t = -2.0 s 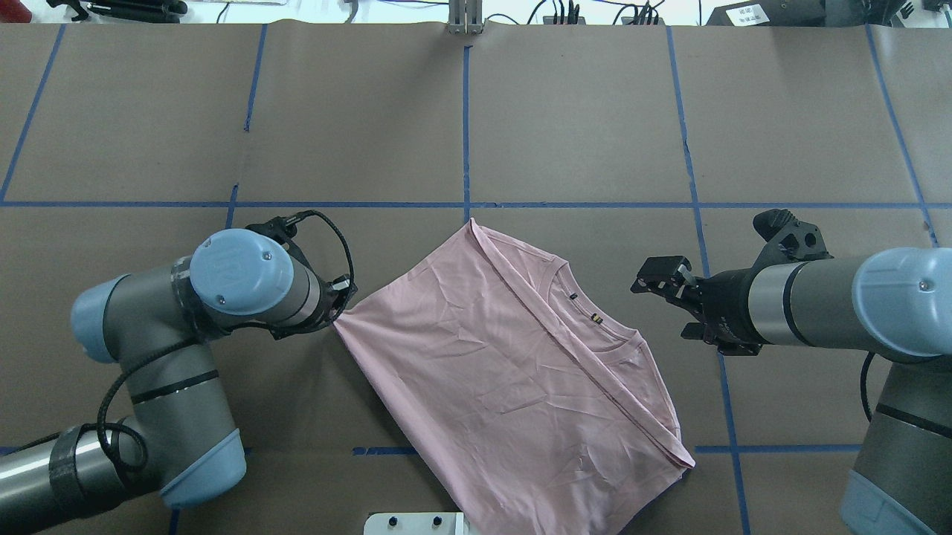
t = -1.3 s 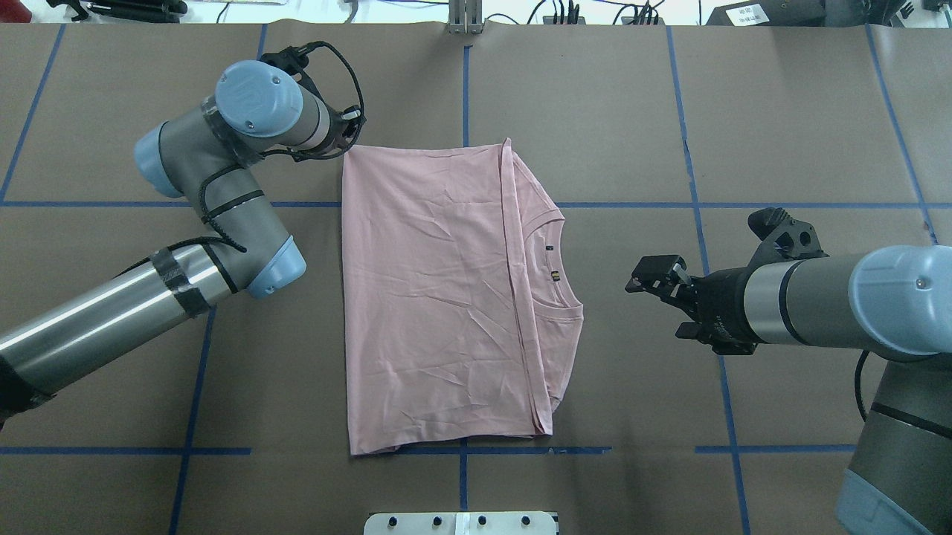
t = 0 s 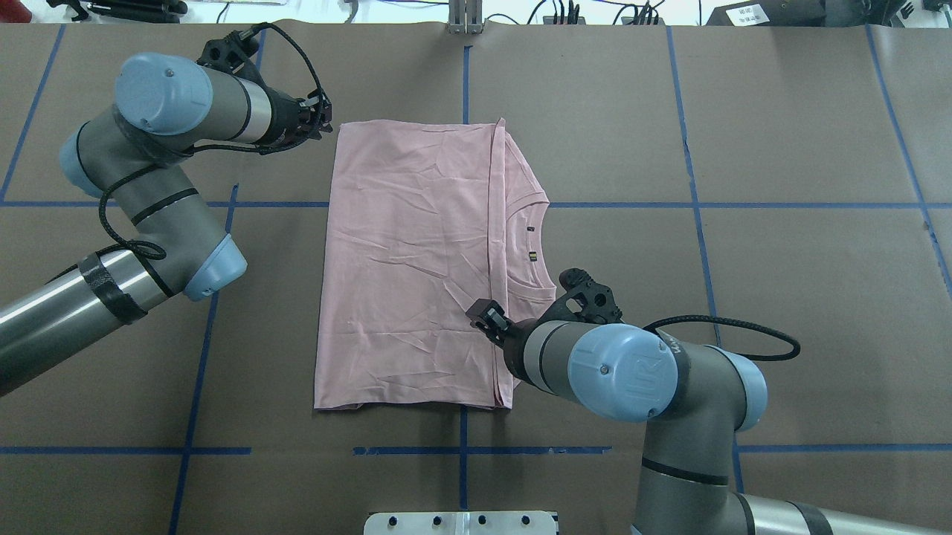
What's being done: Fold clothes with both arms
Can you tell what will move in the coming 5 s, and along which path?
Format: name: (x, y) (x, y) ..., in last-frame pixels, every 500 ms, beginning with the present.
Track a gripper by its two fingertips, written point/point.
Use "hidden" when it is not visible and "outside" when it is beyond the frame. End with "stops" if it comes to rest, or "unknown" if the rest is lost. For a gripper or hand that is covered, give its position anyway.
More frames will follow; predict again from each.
robot's left gripper: (321, 135)/(330, 129) (317, 144)/(327, 137) (316, 147)/(328, 140) (317, 147)/(328, 139) (317, 147)/(329, 139) (338, 194)/(350, 184) (334, 329)/(350, 314) (321, 376)/(341, 359) (306, 401)/(327, 383) (308, 419)/(326, 405) (319, 412)/(320, 412)
robot's right gripper: (477, 322)/(516, 361) (477, 331)/(513, 367) (487, 342)/(523, 376) (493, 351)/(524, 380) (507, 366)/(508, 368) (504, 361)/(506, 363) (506, 362)/(508, 363) stops

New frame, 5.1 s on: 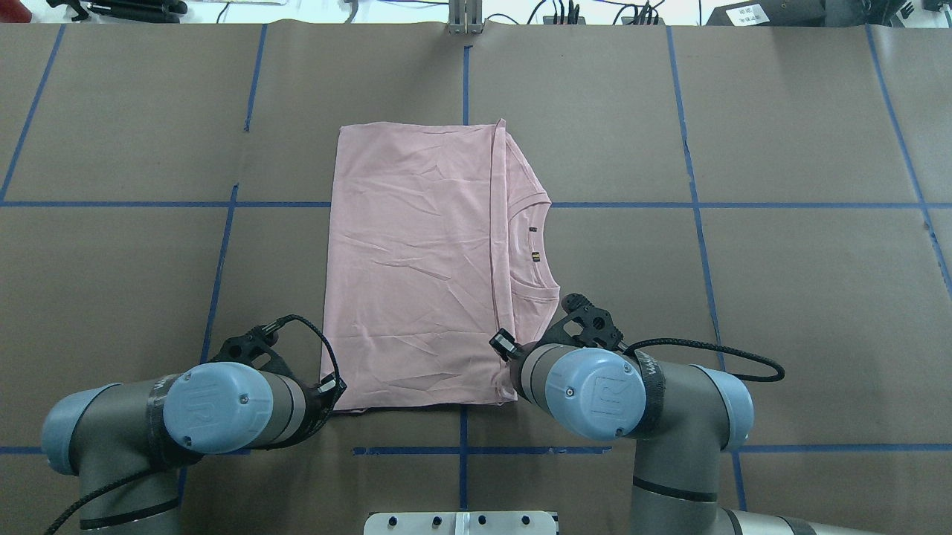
pink t-shirt: (430, 267) (433, 272) (448, 284) (452, 251) (449, 228) (448, 209) (452, 199) stops
robot's left gripper: (320, 412)/(321, 412) (331, 410)/(332, 410) (347, 379)/(348, 378) (357, 257)/(358, 256) (357, 192)/(357, 191) (349, 163)/(350, 163) (328, 148)/(336, 143) (324, 140)/(363, 117) (328, 152)/(372, 122) (207, 150)/(264, 137) outside/(36, 124)
robot's right gripper: (513, 361)/(515, 363) (511, 365)/(513, 366) (527, 350)/(529, 352) (513, 244)/(515, 246) (497, 172)/(498, 174) (504, 146)/(506, 148) (511, 119)/(518, 130) (507, 65)/(540, 107) (531, 82)/(565, 125) (674, 90)/(715, 126) (862, 125)/(912, 135)

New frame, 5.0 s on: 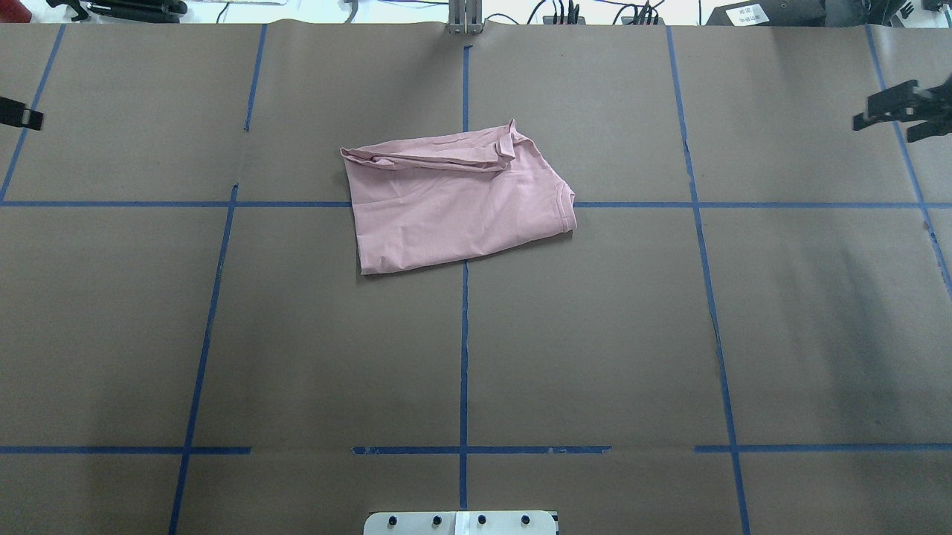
robot's left gripper: outside/(49, 124) outside outside outside outside outside outside outside stops
robot's right gripper: (852, 122)/(902, 134) outside outside outside outside outside outside stops

